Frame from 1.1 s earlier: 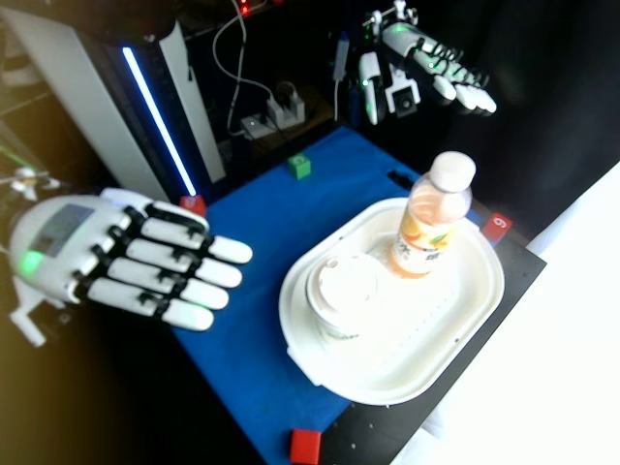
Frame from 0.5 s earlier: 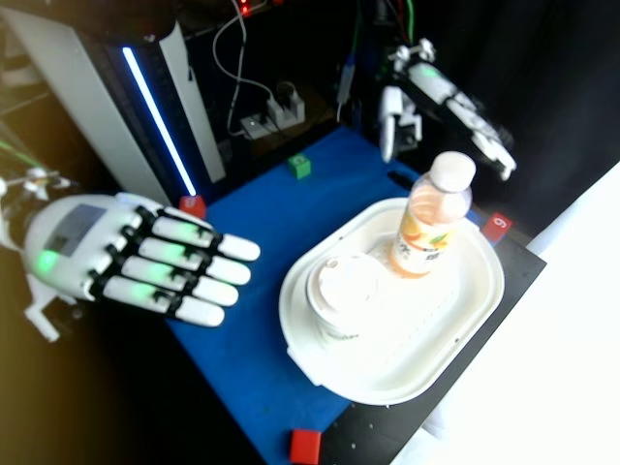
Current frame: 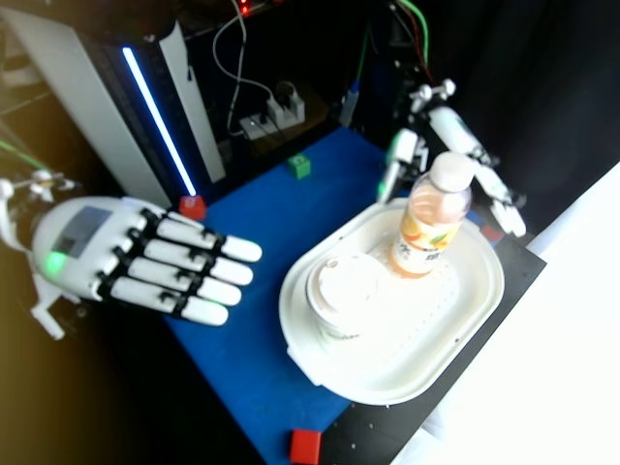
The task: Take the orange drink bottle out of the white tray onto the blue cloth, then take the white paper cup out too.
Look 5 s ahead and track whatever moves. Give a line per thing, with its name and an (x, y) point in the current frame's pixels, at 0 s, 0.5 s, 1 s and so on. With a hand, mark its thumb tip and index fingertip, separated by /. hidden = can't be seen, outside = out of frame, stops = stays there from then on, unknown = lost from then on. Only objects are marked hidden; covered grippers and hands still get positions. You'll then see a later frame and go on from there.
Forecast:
orange drink bottle: (431, 217) (422, 210) (388, 157) (334, 102) (333, 141) (344, 148) (357, 134) (368, 132) (370, 130) (368, 129) (365, 129)
left robot hand: (207, 232)/(259, 253) (203, 236)/(254, 259) (202, 240)/(252, 264) (206, 240)/(253, 264) (209, 240)/(252, 265) (209, 240)/(252, 267) (207, 244)/(250, 268) (206, 243)/(250, 266) (205, 249)/(249, 271) (213, 252)/(263, 276) (289, 252)/(357, 268)
right robot hand: (382, 200)/(513, 231) (383, 217)/(472, 226) (356, 176)/(435, 184) (322, 129)/(351, 139) (312, 152)/(355, 173) (320, 121)/(398, 157) (334, 103)/(438, 135) (359, 93)/(446, 120) (385, 100)/(450, 123) (415, 108)/(499, 113) (403, 113)/(516, 122)

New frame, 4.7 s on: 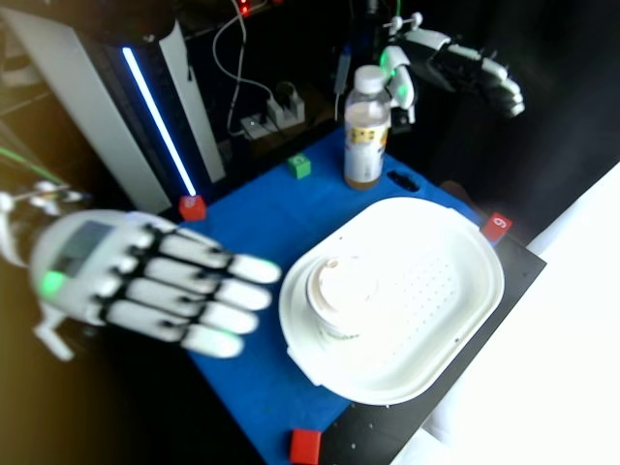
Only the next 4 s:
white paper cup with lid: (344, 295) (344, 295) (344, 295) (342, 297) hidden hidden (215, 246) (221, 237) (221, 237)
left robot hand: (221, 249)/(277, 273) (334, 254)/(411, 264) (363, 259)/(429, 277) (364, 269)/(414, 298) (317, 215)/(367, 232) (259, 211)/(313, 235) (201, 222)/(258, 261) (209, 177)/(264, 201) (184, 143)/(236, 141)
right robot hand: (406, 106)/(515, 111) (401, 118)/(516, 130) (405, 120)/(515, 135) (414, 115)/(521, 129) (419, 109)/(527, 119) (426, 106)/(532, 110) (432, 105)/(537, 101) (427, 95)/(523, 100) (418, 89)/(519, 89)

